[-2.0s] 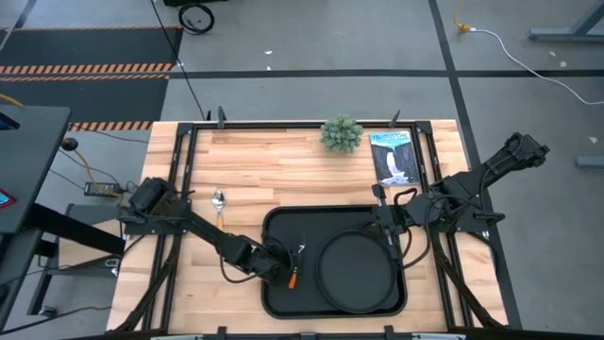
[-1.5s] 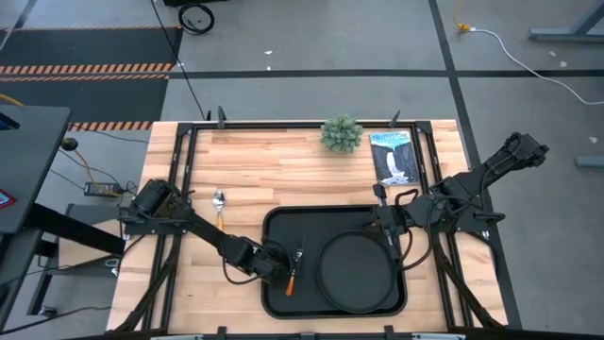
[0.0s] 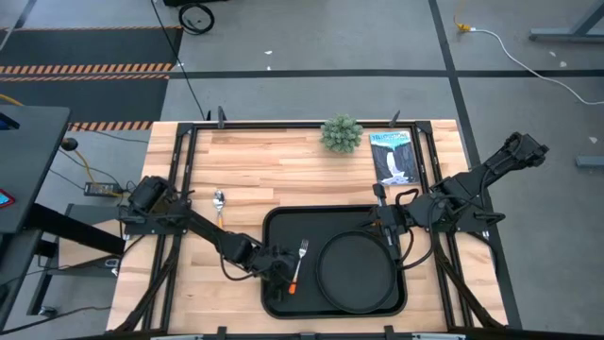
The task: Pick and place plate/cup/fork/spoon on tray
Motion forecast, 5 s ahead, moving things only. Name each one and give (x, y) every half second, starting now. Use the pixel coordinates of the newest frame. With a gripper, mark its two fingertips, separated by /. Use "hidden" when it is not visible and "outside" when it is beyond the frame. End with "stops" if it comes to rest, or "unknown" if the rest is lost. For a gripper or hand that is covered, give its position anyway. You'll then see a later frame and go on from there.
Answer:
robot's left gripper: (289, 281)/(289, 287) (289, 285)/(289, 291) (296, 276)/(296, 282) (299, 255)/(296, 261) (302, 259)/(298, 263) (304, 256)/(300, 259) (304, 261)/(298, 263) stops

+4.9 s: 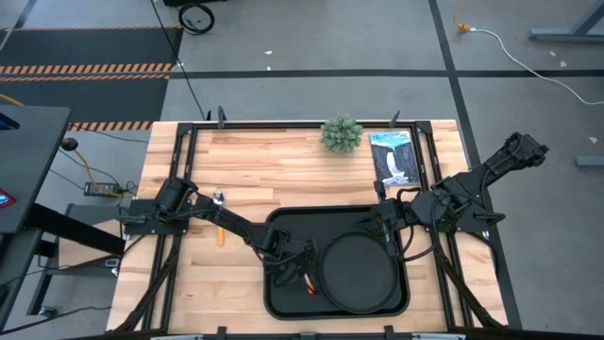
robot's left gripper: (303, 262)/(301, 263) (302, 261)/(301, 261) (306, 261)/(304, 262) (308, 259)/(302, 261) (294, 246)/(290, 253) (255, 230)/(256, 237) (238, 226)/(241, 233) (218, 223)/(225, 224) (215, 210)/(222, 211) (216, 210)/(225, 211) (217, 213)/(228, 213)
robot's right gripper: (352, 226)/(352, 226) (352, 224)/(352, 224) (351, 222)/(351, 222) (351, 222)/(351, 222) (352, 222)/(352, 222) (350, 218)/(350, 218) (350, 218)/(350, 218) (348, 212)/(348, 212) (339, 198)/(339, 198) (343, 189)/(343, 189) (346, 195)/(346, 195)

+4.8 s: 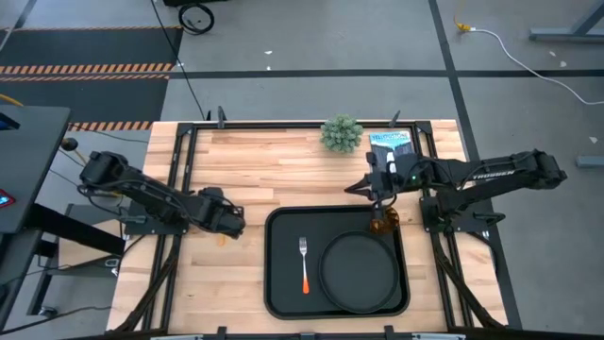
spoon with yellow-orange handle: (220, 216) (220, 216) (220, 216) (220, 216) (220, 216) (220, 216) (221, 216) (223, 216) (225, 216) (232, 217) (242, 219)
robot's left gripper: (215, 212)/(228, 212) (215, 214)/(226, 215) (216, 210)/(226, 212) (221, 214)/(230, 213) (216, 211)/(225, 210) (217, 220)/(226, 220) (217, 223)/(226, 223) (221, 223)/(224, 223) (223, 221)/(227, 221) (227, 220)/(230, 220) (237, 221)/(240, 221)

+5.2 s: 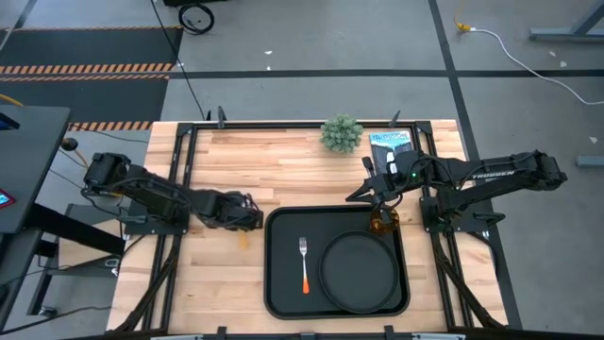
spoon with yellow-orange handle: (245, 220) (263, 225) (279, 232) (293, 244) (292, 259) (290, 270) stops
robot's left gripper: (244, 224)/(248, 224) (265, 230)/(268, 230) (280, 230)/(283, 230) (294, 245)/(297, 245) (297, 264)/(300, 264) (290, 271)/(293, 271) (289, 271)/(293, 270) (286, 268)/(295, 269) (300, 245)/(306, 252) (319, 216)/(317, 225) (297, 207)/(295, 216)
robot's right gripper: (347, 201)/(347, 201) (347, 201)/(347, 201) (347, 202)/(347, 201) (349, 202)/(349, 201) (350, 202)/(350, 202) (350, 202)/(350, 202) (350, 203)/(350, 202) (350, 203)/(350, 203) (349, 202)/(349, 202) (347, 181)/(347, 181) (371, 184)/(371, 183)

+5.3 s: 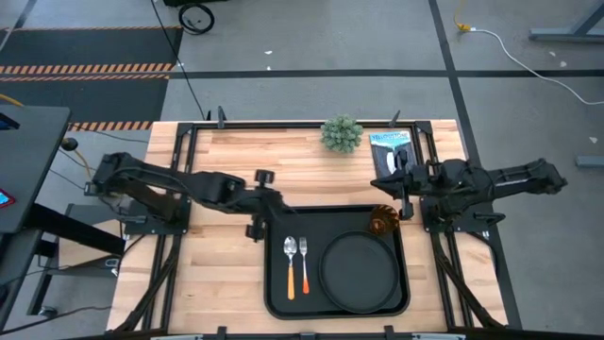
robot's left gripper: (280, 202)/(278, 209) (256, 202)/(256, 209) (240, 196)/(239, 204) (222, 189)/(222, 196) (224, 195)/(224, 202) (233, 211)/(231, 217) (227, 214)/(224, 220) stops
robot's right gripper: (372, 183)/(372, 183) (379, 181)/(379, 181) (387, 175)/(387, 175) (385, 180)/(385, 180) stops

